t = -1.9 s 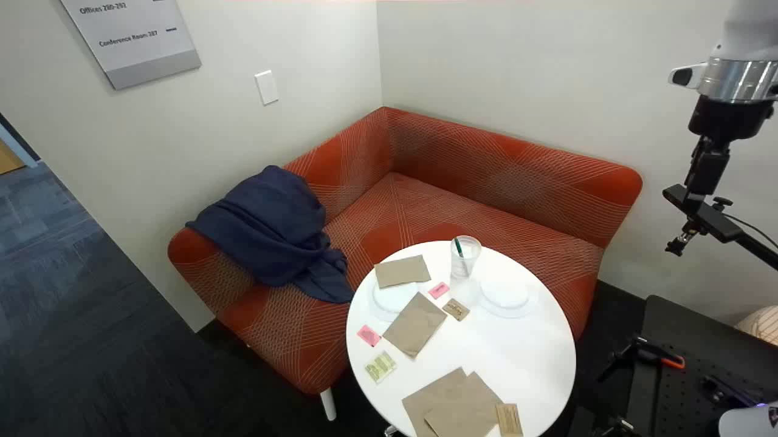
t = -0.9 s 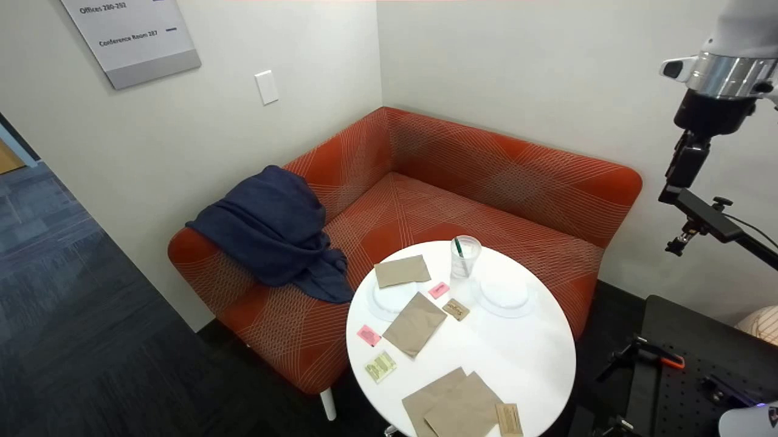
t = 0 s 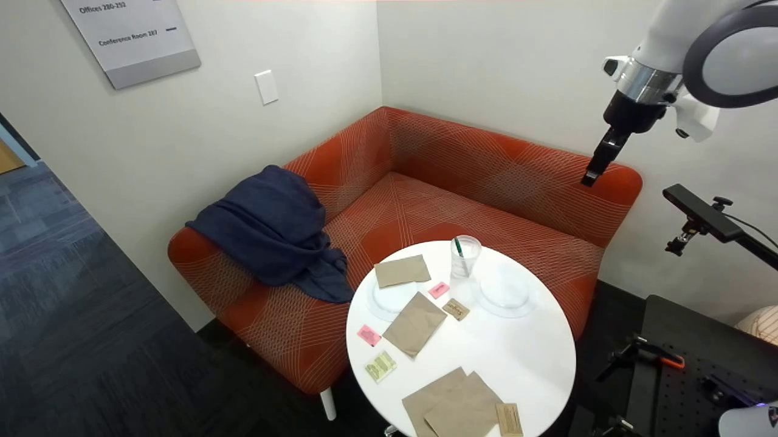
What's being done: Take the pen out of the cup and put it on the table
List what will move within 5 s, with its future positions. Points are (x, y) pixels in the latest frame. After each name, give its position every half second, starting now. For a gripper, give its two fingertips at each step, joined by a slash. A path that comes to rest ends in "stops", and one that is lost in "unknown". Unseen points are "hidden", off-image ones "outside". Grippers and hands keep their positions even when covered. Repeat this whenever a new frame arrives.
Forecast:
gripper: (598, 162)/(585, 183) (583, 161)/(569, 182) (573, 168)/(558, 189) (556, 171)/(541, 192) (532, 172)/(516, 191) (506, 179)/(490, 197) (494, 193)/(476, 210) (480, 203)/(462, 219) (474, 209)/(455, 225) (475, 210)/(456, 226) (472, 221)/(454, 237)

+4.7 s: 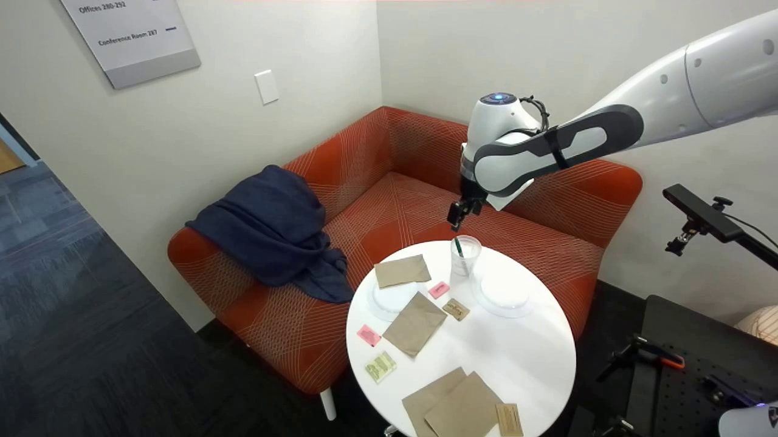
gripper: (474, 213)/(456, 229) (472, 224)/(454, 240) (474, 232)/(462, 243) (477, 234)/(465, 245) (475, 238)/(464, 247) (474, 242)/(463, 251) (471, 242)/(461, 250) (469, 244)/(459, 253) (466, 246)/(456, 255) (460, 251)/(458, 253) (458, 253)/(456, 256)

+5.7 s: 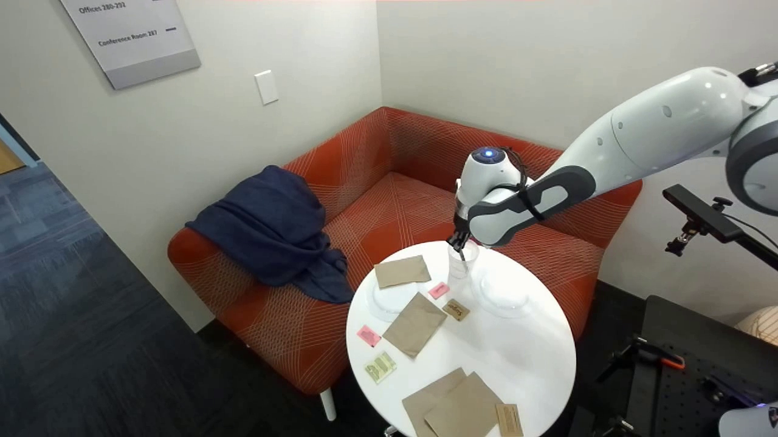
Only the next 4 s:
green marker pen: (462, 255) (471, 240) (478, 223) (487, 252) (497, 277) (499, 293) (490, 311) (488, 319) (489, 319)
gripper: (460, 246)/(457, 249) (470, 232)/(468, 236) (477, 217)/(474, 221) (479, 248)/(478, 253) (494, 271)/(494, 276) (494, 290)/(495, 294) (485, 302)/(486, 308) (473, 287)/(477, 311) (463, 261)/(467, 294)

